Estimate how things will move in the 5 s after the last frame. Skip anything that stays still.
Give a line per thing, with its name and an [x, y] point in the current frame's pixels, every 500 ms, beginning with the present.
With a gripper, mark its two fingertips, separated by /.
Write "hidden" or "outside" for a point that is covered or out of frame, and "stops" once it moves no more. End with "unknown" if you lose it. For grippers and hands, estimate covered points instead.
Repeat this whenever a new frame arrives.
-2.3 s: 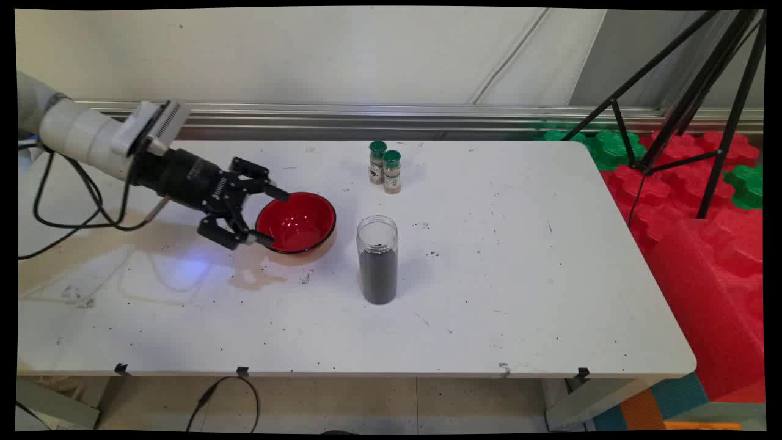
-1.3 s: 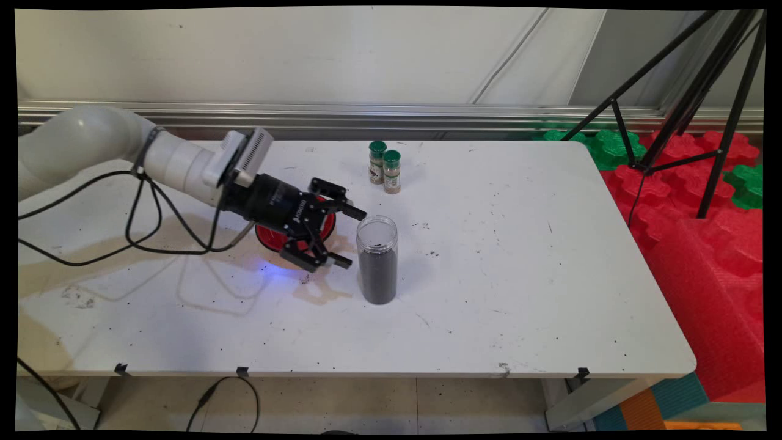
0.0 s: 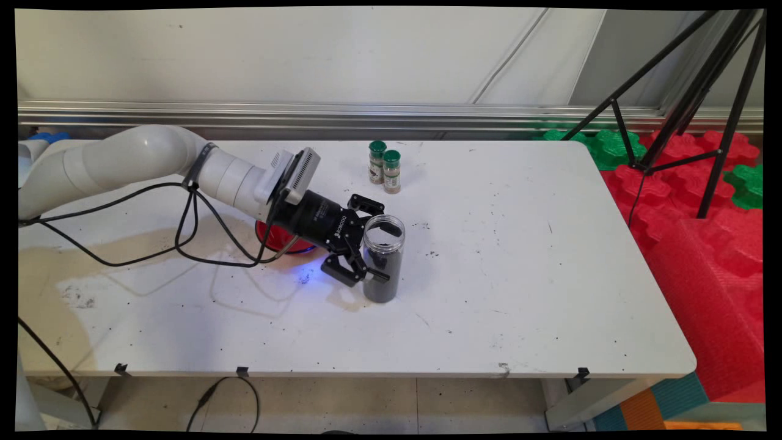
clear jar of black seeds: [382, 259] [384, 256] [386, 251] [387, 236] [387, 202] [379, 164] [366, 133] [348, 109] [330, 98] [313, 99] [300, 106]
black two-finger gripper: [401, 233]/[389, 280] [402, 235]/[393, 273] [403, 234]/[397, 265] [403, 216]/[400, 247] [400, 180]/[400, 212] [391, 141]/[394, 174] [377, 111]/[381, 140] [359, 90]/[364, 115] [342, 81]/[346, 105] [325, 82]/[329, 106] [311, 90]/[315, 115]

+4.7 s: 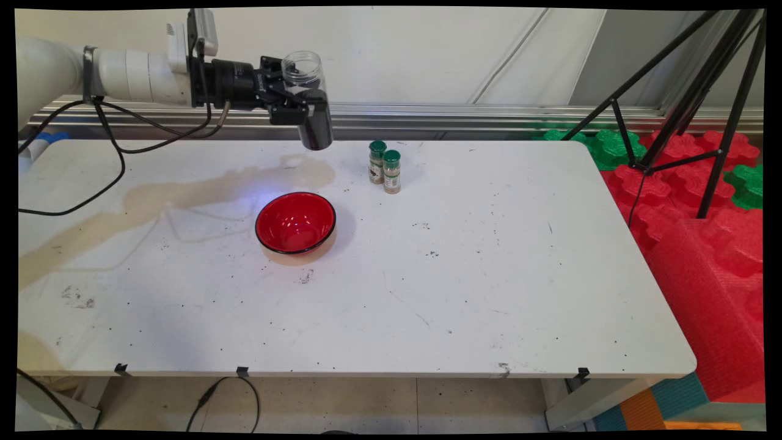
clear jar of black seeds: [308, 100] [296, 110] [287, 123] [287, 134] [289, 140] [291, 142] [292, 144] stops
black two-finger gripper: [319, 83]/[324, 108] [307, 94]/[311, 120] [299, 109]/[302, 136] [300, 119]/[300, 147] [302, 124]/[300, 153] [304, 127]/[302, 156] [306, 128]/[304, 158] [308, 129]/[307, 160] stops

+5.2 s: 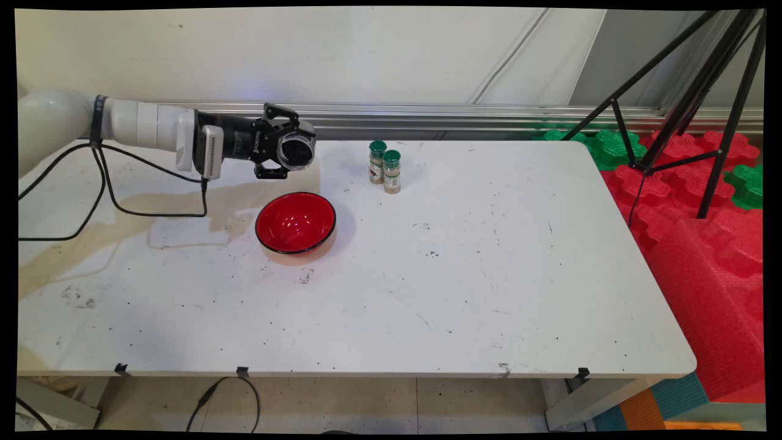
black two-finger gripper: [310, 132]/[309, 161] [310, 134]/[308, 161] [310, 136]/[307, 159] [310, 138]/[307, 155] [309, 140]/[307, 151] [309, 141]/[306, 146] [308, 143]/[305, 141] [308, 143]/[305, 136] [307, 143]/[304, 133] stops

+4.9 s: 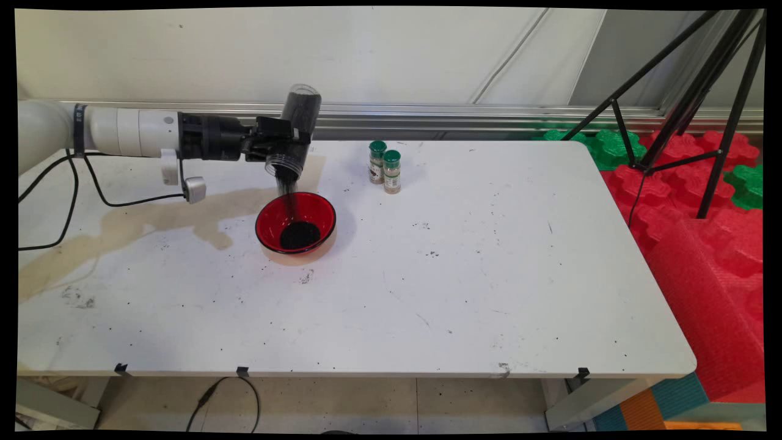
black two-finger gripper: [307, 143]/[304, 130] [307, 142]/[304, 128] [307, 142]/[304, 128] [306, 138]/[303, 133] [306, 134]/[302, 138] [305, 130]/[302, 145] [304, 127]/[300, 154] [302, 126]/[298, 159] [300, 124]/[297, 156] [297, 121]/[298, 151] [296, 119]/[298, 146]

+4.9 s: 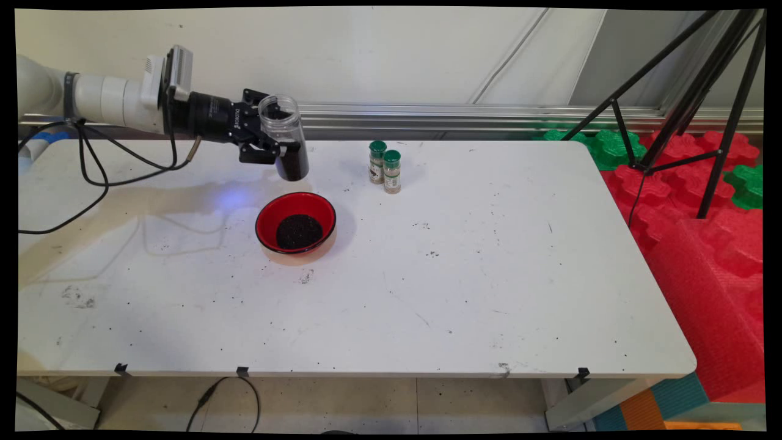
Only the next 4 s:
clear jar of black seeds: [285, 138] [285, 135] [287, 133] [304, 133] [331, 138] [360, 156] [373, 171] [383, 186] [392, 200]
black two-finger gripper: [296, 120]/[298, 147] [295, 116]/[299, 143] [297, 114]/[302, 141] [315, 114]/[320, 141] [343, 118]/[348, 146] [373, 136]/[376, 166] [387, 152]/[389, 181] [397, 165]/[398, 194] [407, 179]/[408, 207]

